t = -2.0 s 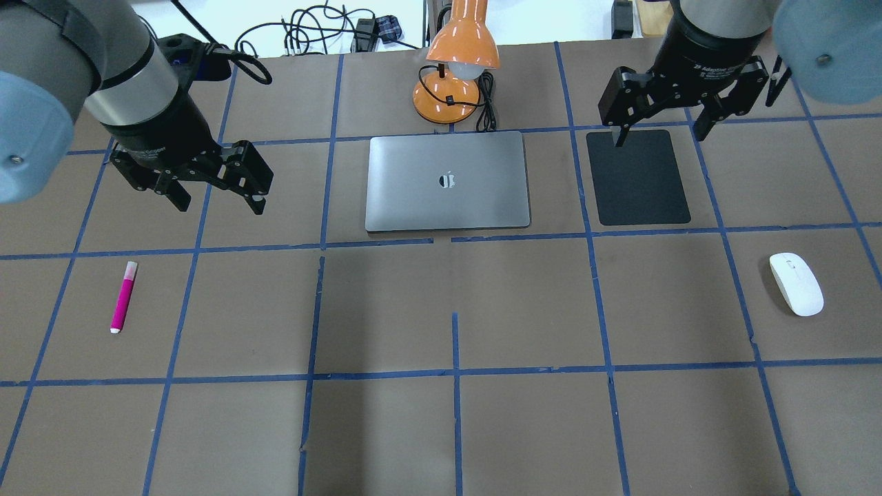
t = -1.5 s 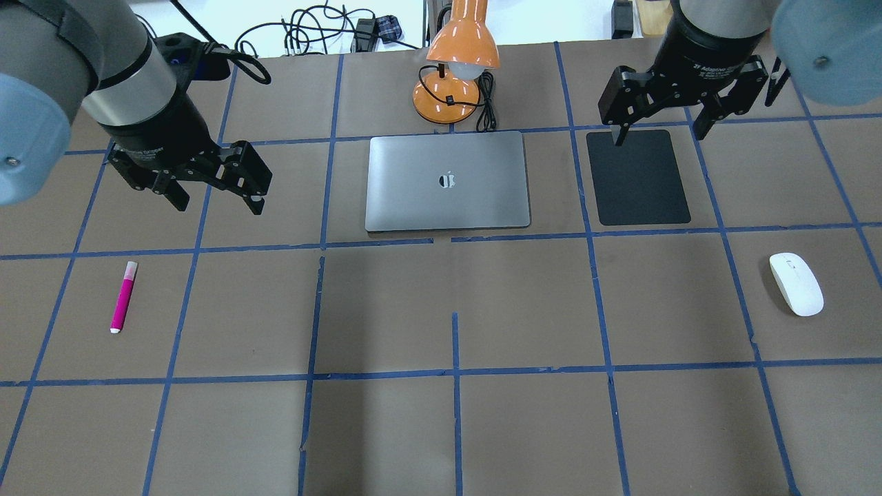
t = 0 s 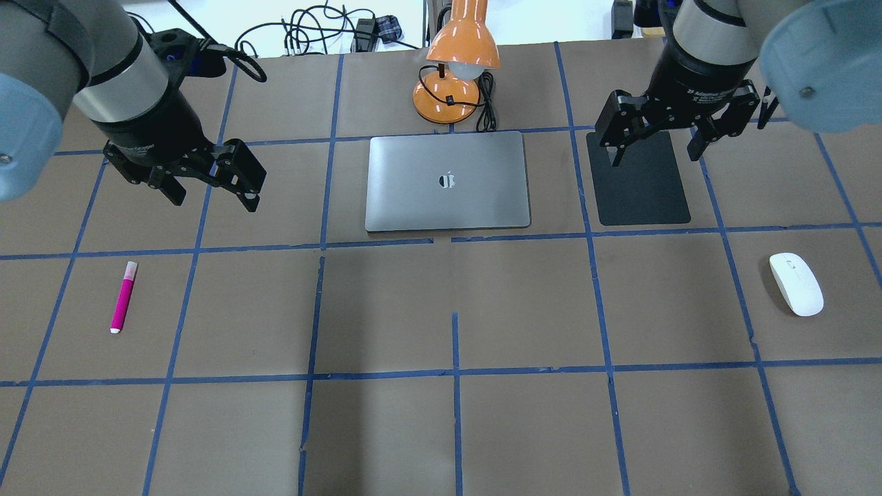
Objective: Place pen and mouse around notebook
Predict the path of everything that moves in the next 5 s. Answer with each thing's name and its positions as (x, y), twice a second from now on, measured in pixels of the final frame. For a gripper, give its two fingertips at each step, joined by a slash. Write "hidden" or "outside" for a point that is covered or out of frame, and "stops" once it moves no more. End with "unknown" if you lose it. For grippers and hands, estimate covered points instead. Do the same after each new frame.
pink marker pen: (123, 298) (123, 298) (123, 298) (123, 298) (123, 298) (123, 298) (123, 298) (123, 298) (123, 298) (123, 298) (133, 282)
white computer mouse: (795, 284) (795, 284) (795, 284) (795, 284) (795, 284) (795, 284) (798, 282) (801, 279) (810, 268) (767, 195) (717, 162)
robot's left gripper: (186, 201)/(254, 206) (177, 194)/(243, 199) (105, 191)/(168, 196) (7, 217)/(70, 210) (31, 245)/(87, 240) (72, 266)/(123, 262) (93, 280)/(140, 273) (106, 287)/(145, 280) (110, 289)/(148, 282) (111, 291)/(142, 286) (123, 290)/(133, 289)
robot's right gripper: (614, 162)/(686, 158) (619, 164)/(690, 159) (707, 198)/(775, 193) (763, 241)/(820, 231) (775, 270)/(826, 258) (772, 286)/(821, 277) (766, 294)/(816, 287) (771, 294)/(806, 289) (783, 282)/(817, 277) (753, 203)/(787, 198) (648, 152)/(678, 150)

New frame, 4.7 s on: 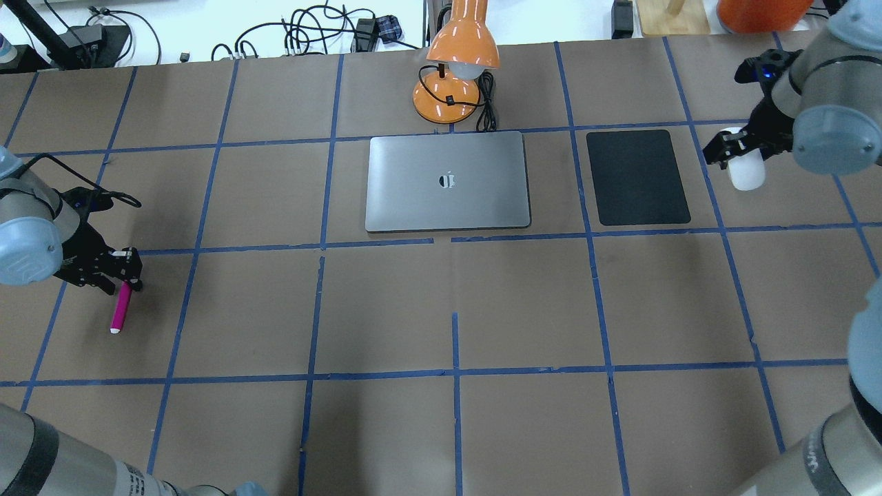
pink marker pen: (123, 298) (140, 273) (158, 248) (202, 227) (301, 218) (380, 234) (426, 252) (448, 261) stops
white computer mouse: (741, 158) (702, 165) (663, 171) (636, 177) stops
robot's left gripper: (115, 291)/(139, 287) (125, 290)/(133, 289) (128, 266)/(137, 264) (195, 218)/(204, 214) (294, 216)/(301, 210) (369, 233)/(375, 226) (417, 255)/(421, 247) (436, 263)/(439, 256) (441, 266)/(444, 258) (434, 272)/(444, 245) (391, 244)/(422, 208)
robot's right gripper: (715, 170)/(747, 166) (620, 155)/(650, 155) (609, 176)/(638, 177) (616, 185)/(646, 185) (613, 187)/(652, 186) (621, 156)/(671, 155) (604, 116)/(663, 113) (600, 113)/(670, 107) (618, 117)/(686, 112) (615, 136)/(683, 130) (609, 127)/(678, 120)

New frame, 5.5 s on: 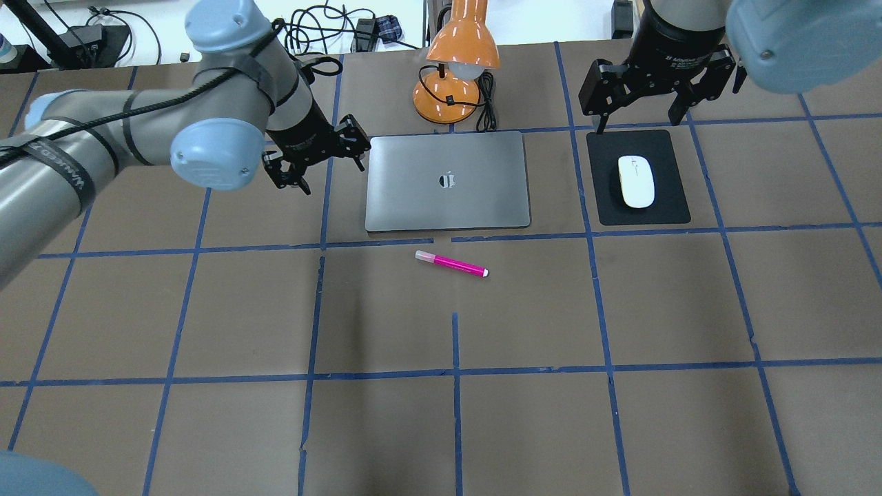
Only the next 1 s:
robot's left gripper: (310, 191)/(359, 169) (249, 171)/(305, 157) (203, 177)/(266, 166)

